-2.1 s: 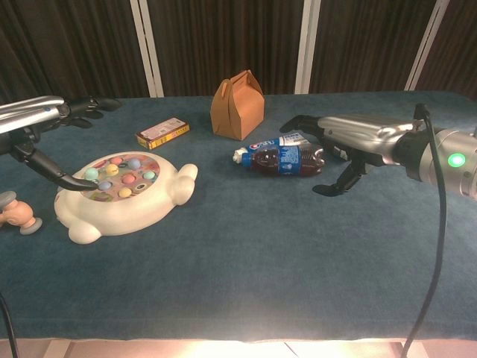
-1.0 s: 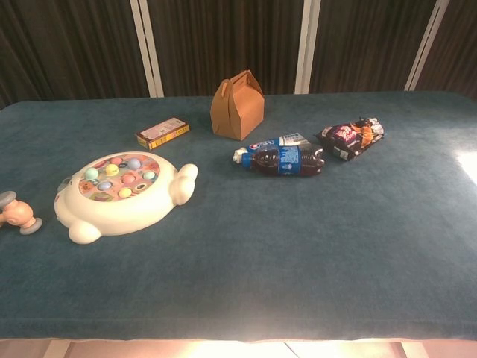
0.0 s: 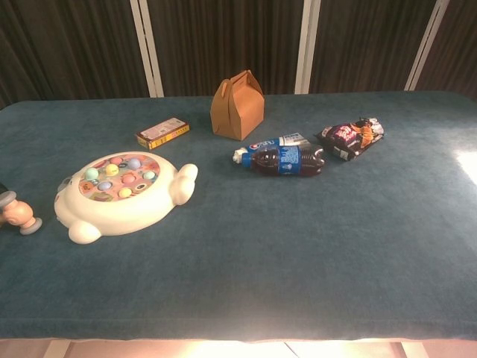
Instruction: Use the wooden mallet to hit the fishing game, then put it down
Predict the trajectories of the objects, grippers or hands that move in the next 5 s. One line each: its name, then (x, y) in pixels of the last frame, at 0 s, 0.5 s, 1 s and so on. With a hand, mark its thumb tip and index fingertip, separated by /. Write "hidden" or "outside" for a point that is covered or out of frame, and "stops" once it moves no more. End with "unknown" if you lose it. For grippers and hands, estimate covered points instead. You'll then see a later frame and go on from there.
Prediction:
peach toy mallet: (15, 214) (15, 214) (16, 211) (17, 207) (13, 186) (24, 143) (54, 130) (77, 135) (87, 144) (93, 150) (102, 139)
left robot hand: (0, 225)/(7, 192) (4, 224)/(15, 196) (7, 221)/(14, 194) (7, 215)/(11, 189) (2, 197)/(2, 174) (19, 155)/(17, 121) (54, 136)/(54, 108) (80, 141)/(79, 113) (90, 150)/(90, 122) (96, 155)/(96, 128) (105, 145)/(104, 116)

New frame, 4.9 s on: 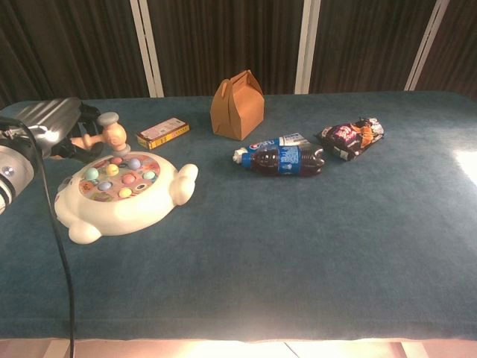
peach toy mallet: (99, 138) (114, 142) (118, 146) (86, 132) (7, 174) (12, 216) (12, 218) (11, 222) (11, 222) (12, 223) (11, 246)
left robot hand: (102, 144)/(101, 116) (116, 148)/(117, 119) (120, 151)/(121, 124) (108, 131)/(109, 102) outside outside outside outside outside outside (0, 257)/(4, 230)

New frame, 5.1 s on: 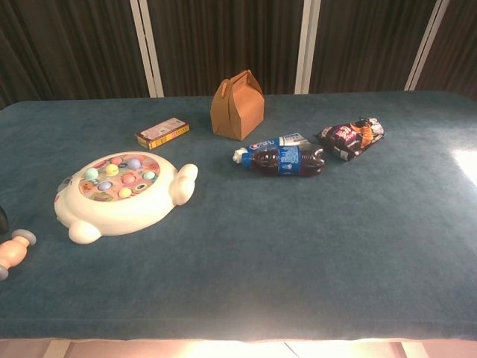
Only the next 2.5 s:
peach toy mallet: (11, 252) (19, 243) (18, 225) (16, 220) stops
left robot hand: (0, 257)/(4, 230) (0, 252)/(16, 231) (16, 238)/(15, 211) (15, 234)/(10, 204) (16, 233)/(12, 204) outside

